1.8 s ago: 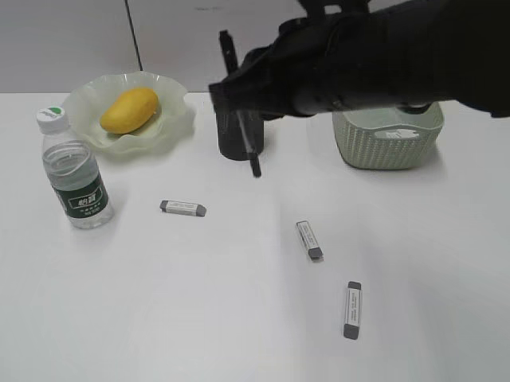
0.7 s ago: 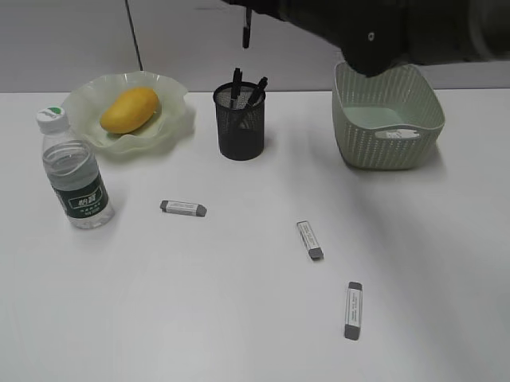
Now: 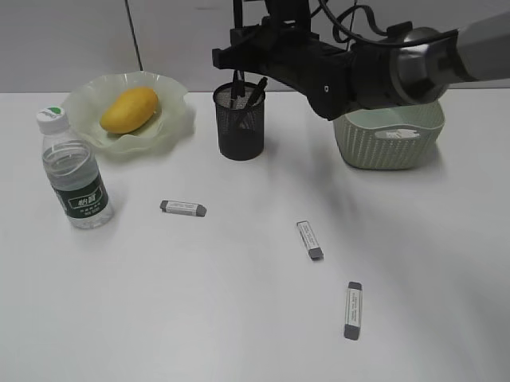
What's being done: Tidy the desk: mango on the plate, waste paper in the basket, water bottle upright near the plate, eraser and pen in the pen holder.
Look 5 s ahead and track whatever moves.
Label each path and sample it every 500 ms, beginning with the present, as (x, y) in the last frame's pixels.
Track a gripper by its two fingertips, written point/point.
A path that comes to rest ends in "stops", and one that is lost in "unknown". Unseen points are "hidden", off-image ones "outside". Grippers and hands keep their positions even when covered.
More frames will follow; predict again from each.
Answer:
black marker pen: (239, 49) (243, 62) (232, 96) (227, 110) stops
robot's right gripper: (240, 37)/(247, 36) (244, 56)/(252, 55) (235, 69)/(262, 66) (246, 47)/(274, 45) (321, 14)/(353, 14) (445, 35)/(479, 36) (506, 50)/outside outside outside stops

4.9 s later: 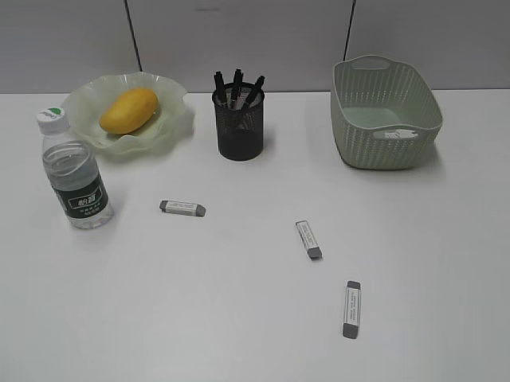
robot's left gripper: outside outside outside outside outside outside outside outside outside outside (15, 246)/(79, 251)

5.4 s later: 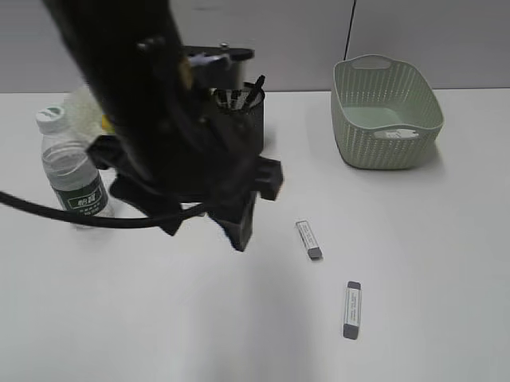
grey eraser with white sleeve: (352, 310) (352, 310) (352, 310) (352, 310) (346, 308) (342, 305) (332, 273) (311, 216) (219, 118) (208, 44) (229, 36)
robot's left gripper: (172, 223)/(231, 235) (271, 241)/(313, 250) (328, 264)/(375, 275) (331, 291)/(367, 302) (335, 305)/(363, 314) (338, 306)/(351, 311) (360, 270)/(374, 275) (315, 214)/(330, 219) (217, 112)/(231, 113) (205, 34)/(216, 32) (228, 28)/(239, 26)

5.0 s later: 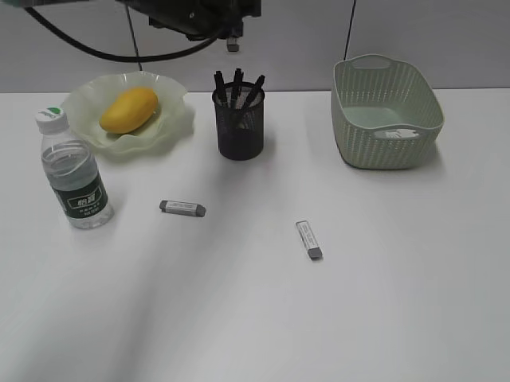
grey eraser with white sleeve: (231, 36) (236, 61) (236, 70) (237, 79) (237, 97) (237, 101) (239, 114) (241, 129) stops
robot's left gripper: (230, 30)/(240, 29) (234, 53)/(244, 53) (234, 54)/(243, 54) (236, 70)/(245, 70) (236, 85)/(245, 85) (230, 93)/(247, 93) (222, 84)/(252, 85) (232, 66)/(259, 66) (219, 46)/(248, 45) (119, 11)/(151, 10) (18, 29)/(63, 26)

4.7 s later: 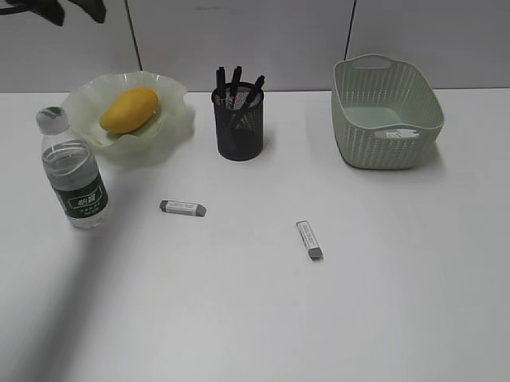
robot's left gripper: (63, 16)/(99, 14) outside/(44, 35) outside outside outside stops

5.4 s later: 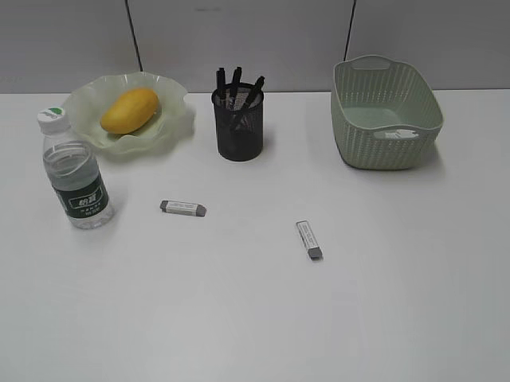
grey eraser with white sleeve: (309, 240) (309, 240) (309, 240) (309, 240) (309, 240) (309, 240) (309, 240) (309, 240) (310, 240) (309, 234) (303, 208)
robot's right gripper: outside outside outside outside (398, 113)/(458, 114) (321, 191)/(370, 191) (294, 242)/(338, 236) (286, 227)/(323, 222) (289, 236)/(319, 232) (303, 243)/(315, 241) (286, 184)/(298, 182)

